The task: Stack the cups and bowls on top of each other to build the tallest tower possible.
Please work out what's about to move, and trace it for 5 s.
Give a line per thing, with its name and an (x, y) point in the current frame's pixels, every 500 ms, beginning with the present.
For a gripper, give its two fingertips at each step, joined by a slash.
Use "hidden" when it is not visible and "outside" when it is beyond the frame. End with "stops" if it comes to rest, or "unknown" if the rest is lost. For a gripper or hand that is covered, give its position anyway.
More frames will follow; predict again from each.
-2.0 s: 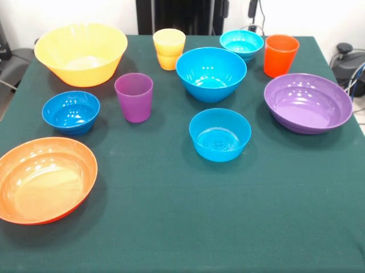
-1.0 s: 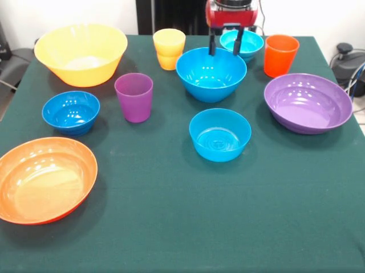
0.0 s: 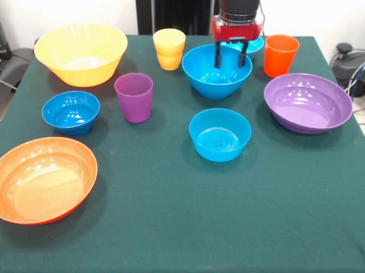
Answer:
large blue bowl: (217, 71) (220, 70) (221, 70) (221, 70) (221, 70) (221, 70) (221, 70) (221, 70) (222, 68) (231, 63) (230, 63)
gripper: (240, 66)/(223, 67) (245, 65)/(228, 66) (235, 54)/(216, 54) (232, 44)/(212, 44) (253, 43)/(234, 44) (266, 44)/(247, 45) (267, 54)/(249, 54) (262, 60)/(244, 60) (258, 64)/(241, 64) (265, 73)/(247, 73) (264, 75)/(247, 75)

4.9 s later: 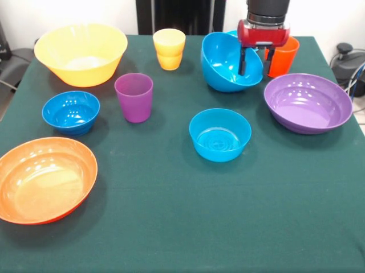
large blue bowl: (232, 63) (223, 67) (221, 68) (221, 68) (221, 68) (219, 67) (218, 67) (212, 67) (209, 69) (210, 59) (214, 40)
gripper: (265, 75)/(247, 75) (260, 73)/(241, 73) (259, 67)/(239, 66) (259, 69)/(239, 68) (259, 72)/(240, 71) (253, 76)/(235, 76) (250, 81)/(233, 81) (242, 81)/(236, 81) (241, 80)/(238, 79) (242, 63)/(242, 63) (248, 41)/(248, 41)

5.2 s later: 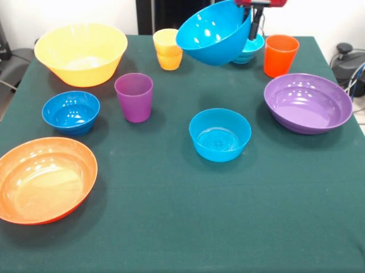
large blue bowl: (215, 34) (218, 43) (221, 56) (224, 69) (225, 83) (223, 90) (216, 95) (215, 104) (215, 111) (215, 114) (218, 116)
gripper: (251, 39)/(251, 39) (258, 48)/(258, 48) (261, 60)/(261, 60) (268, 74)/(268, 74) (269, 89)/(269, 89) (262, 96)/(262, 96) (257, 102)/(257, 102) (254, 112)/(254, 112) (254, 118)/(254, 118) (254, 120)/(254, 120) (262, 121)/(252, 121)

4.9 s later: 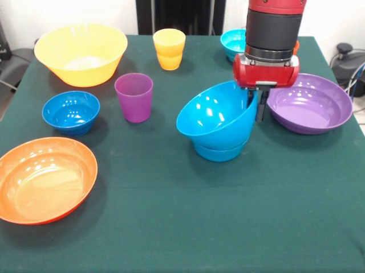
translucent blue bowl: (220, 135) (218, 135) (216, 135) (213, 135) stops
gripper: (257, 121)/(256, 121) (265, 122)/(243, 121) (260, 123)/(238, 121) (258, 124)/(236, 123) (256, 124)/(233, 123) (252, 106)/(227, 105) (258, 91)/(231, 89) (267, 84)/(240, 82) (280, 79)/(254, 78) (289, 70)/(264, 70) (293, 65)/(268, 64)

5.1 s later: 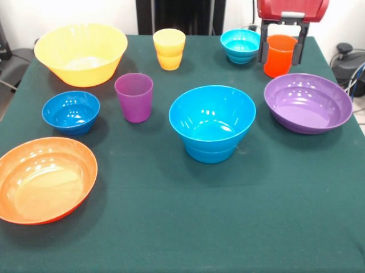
gripper: (295, 64)/(270, 62) (292, 63)/(268, 61) (283, 68)/(261, 65) (279, 77)/(258, 74) (281, 88)/(260, 85) (283, 94)/(263, 91) (281, 99)/(262, 96) (274, 103)/(256, 100) (272, 105)/(256, 102) (269, 104)/(264, 104) (275, 99)/(272, 98)

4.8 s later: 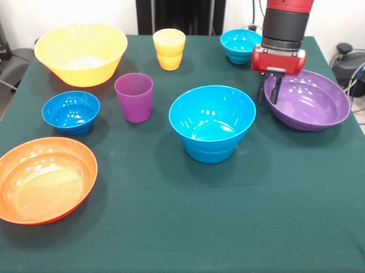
shallow purple bowl: (307, 100) (307, 94) (306, 59) (315, 35) (311, 25) (291, 30) (267, 46) (261, 62) (260, 74) (257, 82) (254, 86)
gripper: (271, 104)/(266, 103) (281, 82)/(281, 82) (272, 45)/(272, 45) (275, 14)/(275, 14) (273, 5)/(273, 5) (244, 19)/(244, 19) (220, 42)/(220, 42) (216, 58)/(216, 58) (218, 71)/(218, 71) (218, 80)/(218, 80) (214, 83)/(214, 83)

